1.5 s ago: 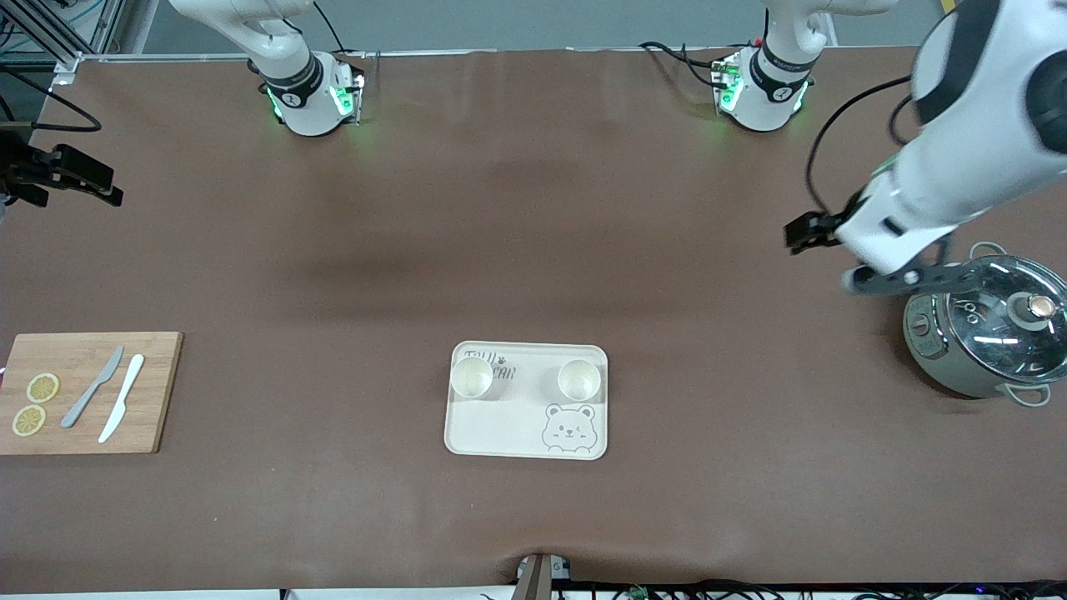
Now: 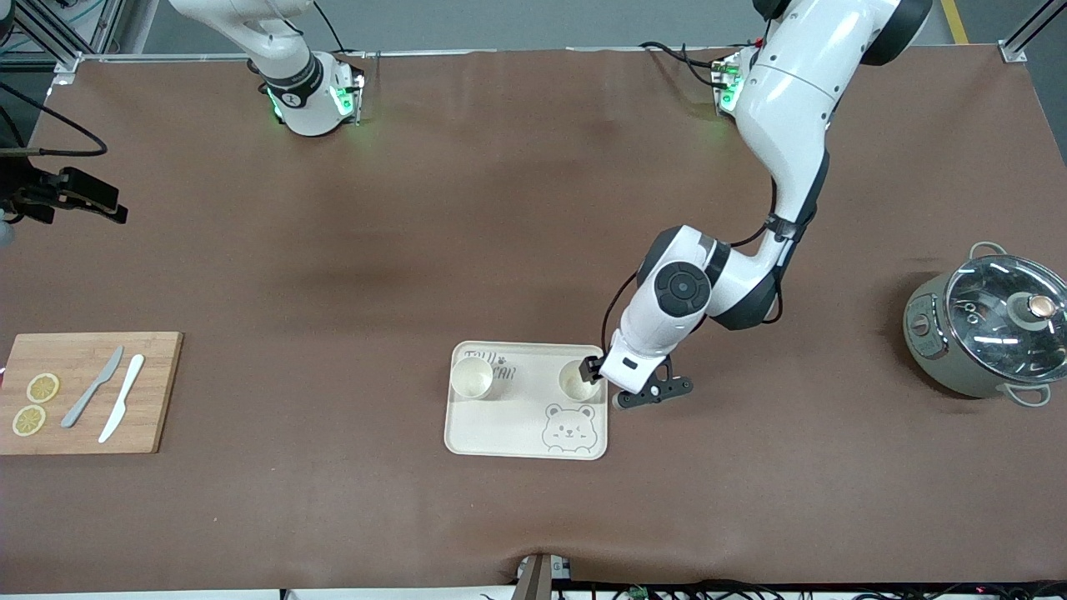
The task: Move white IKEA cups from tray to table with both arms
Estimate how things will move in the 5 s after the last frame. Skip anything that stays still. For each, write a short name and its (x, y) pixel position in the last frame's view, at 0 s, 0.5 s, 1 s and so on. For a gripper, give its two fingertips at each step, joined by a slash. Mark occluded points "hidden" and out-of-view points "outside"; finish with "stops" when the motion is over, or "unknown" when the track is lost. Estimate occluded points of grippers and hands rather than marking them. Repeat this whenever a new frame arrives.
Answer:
white cup: (579, 380) (579, 380) (579, 380) (618, 377) (664, 373) (710, 369) (754, 362) (786, 354) (787, 346) stops
white cup: (472, 377) (472, 377) (472, 377) (472, 377) (472, 377) (472, 377) (472, 377) (472, 377) (472, 377) (429, 363) (357, 345)
robot's left gripper: (591, 379)/(631, 370) (582, 381)/(614, 372) (593, 379)/(596, 378) (591, 387)/(592, 387) (617, 385)/(619, 385) (719, 364)/(721, 363) (789, 357)/(791, 356) (800, 349)/(801, 348) (791, 350)/(809, 343) (817, 326)/(868, 313) (860, 239)/(921, 225)
robot's right gripper: (55, 217)/(122, 217) (78, 239)/(142, 239) (99, 270)/(158, 271) (112, 267)/(167, 275) (178, 280)/(226, 295) (289, 294)/(333, 316) (381, 326)/(418, 354) (433, 342)/(464, 370) (457, 358)/(467, 367) (450, 359)/(451, 360) (333, 336)/(333, 337)

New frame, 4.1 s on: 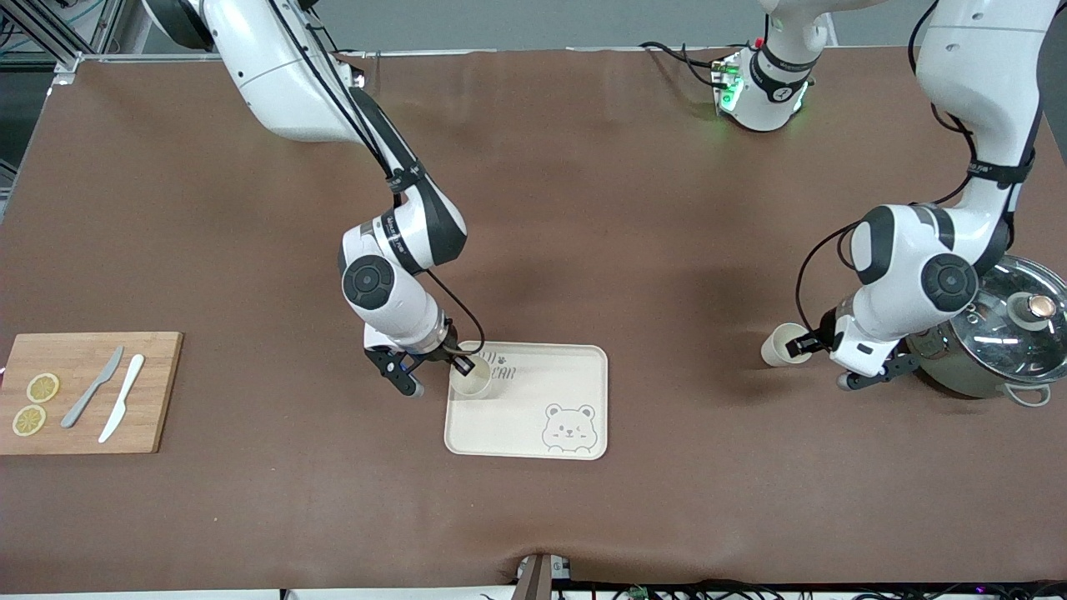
white cup: (472, 377) (422, 360) (343, 342) (242, 322) (236, 317) stops
robot's left gripper: (791, 352)/(815, 344) (820, 313)/(873, 300) (866, 229)/(929, 216) (876, 225)/(940, 213) (894, 224)/(959, 213) (911, 220)/(980, 214) (913, 221)/(985, 217) (910, 224)/(982, 220) (906, 228)/(977, 224) (901, 231)/(971, 228) (898, 235)/(967, 231)
robot's right gripper: (459, 360)/(465, 366) (437, 355)/(438, 356) (316, 333)/(317, 333) (220, 319)/(221, 319) (208, 314)/(214, 314) (164, 311)/(205, 307) (58, 313)/(120, 304) (35, 244)/(104, 237) (47, 203)/(113, 200) (37, 202)/(103, 202) (32, 200)/(102, 201)

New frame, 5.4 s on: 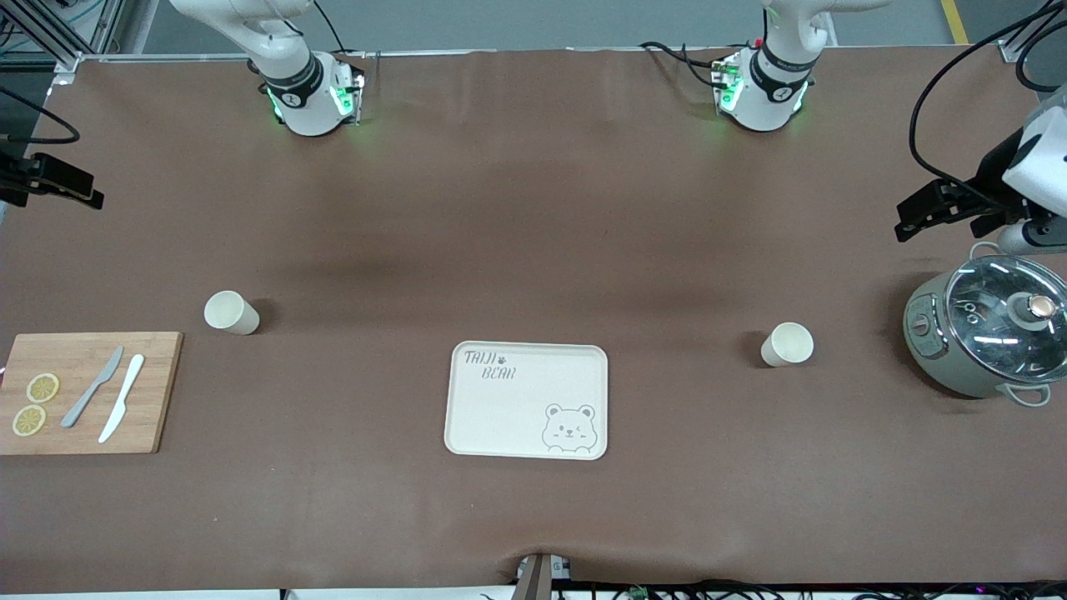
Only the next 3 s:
robot's left gripper: (901, 235)/(971, 232) (910, 236)/(979, 231) (912, 236)/(981, 231) (912, 236)/(982, 231) (915, 232)/(985, 227) (919, 225)/(989, 220) (918, 219)/(988, 214)

